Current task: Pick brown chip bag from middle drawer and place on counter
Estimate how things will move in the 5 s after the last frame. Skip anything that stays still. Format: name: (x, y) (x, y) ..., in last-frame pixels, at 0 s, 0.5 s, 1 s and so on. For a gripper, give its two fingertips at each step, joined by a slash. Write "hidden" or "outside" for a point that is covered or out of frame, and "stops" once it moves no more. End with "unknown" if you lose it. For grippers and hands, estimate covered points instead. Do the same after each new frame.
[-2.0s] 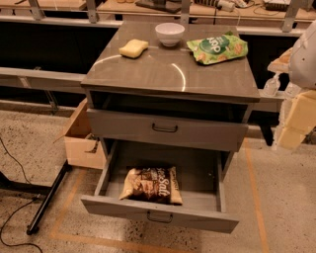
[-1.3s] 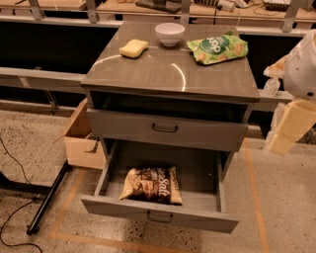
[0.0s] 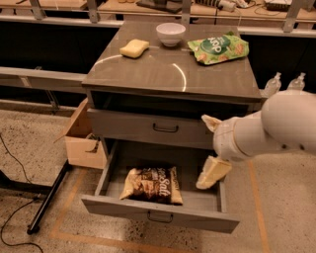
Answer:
robot gripper: (202, 117)/(198, 186) (199, 117)/(195, 185) (196, 116)/(191, 183) (181, 128)/(182, 189) (169, 139)/(173, 194) (156, 148)/(163, 199) (151, 151)/(159, 201) (153, 150)/(160, 199) (156, 150)/(162, 196) (154, 153)/(161, 196) (151, 159)/(159, 198)

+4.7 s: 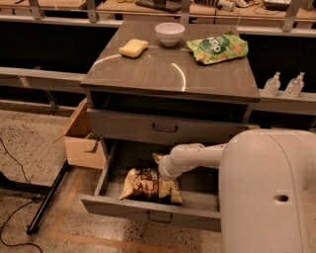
brown chip bag: (151, 185) (151, 185) (150, 184) (150, 183) (150, 181) (157, 181) (164, 181) (169, 166) (168, 144) (172, 113) (173, 81)
robot gripper: (153, 154)/(161, 197) (150, 162)/(158, 199) (150, 166)/(157, 195) (152, 169)/(156, 190) (154, 171)/(156, 184) (161, 172)/(164, 183) (169, 172)/(171, 183) (173, 156)/(175, 168) (170, 133)/(174, 146) (175, 102)/(178, 114) (177, 69)/(179, 81)

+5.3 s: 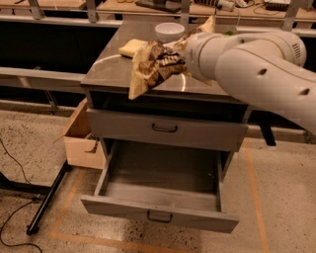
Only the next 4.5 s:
brown chip bag: (171, 60) (168, 53) (164, 47) (160, 43) (156, 44) (153, 45) (154, 45) (157, 48) (175, 52) (176, 55)
robot gripper: (177, 48)/(180, 59) (173, 42)/(175, 54) (168, 36)/(171, 48) (163, 34)/(167, 48) (158, 38)/(163, 58) (155, 39)/(161, 64) (158, 36)/(164, 65) (161, 41)/(166, 61) (179, 36)/(183, 55) (195, 10)/(201, 46)

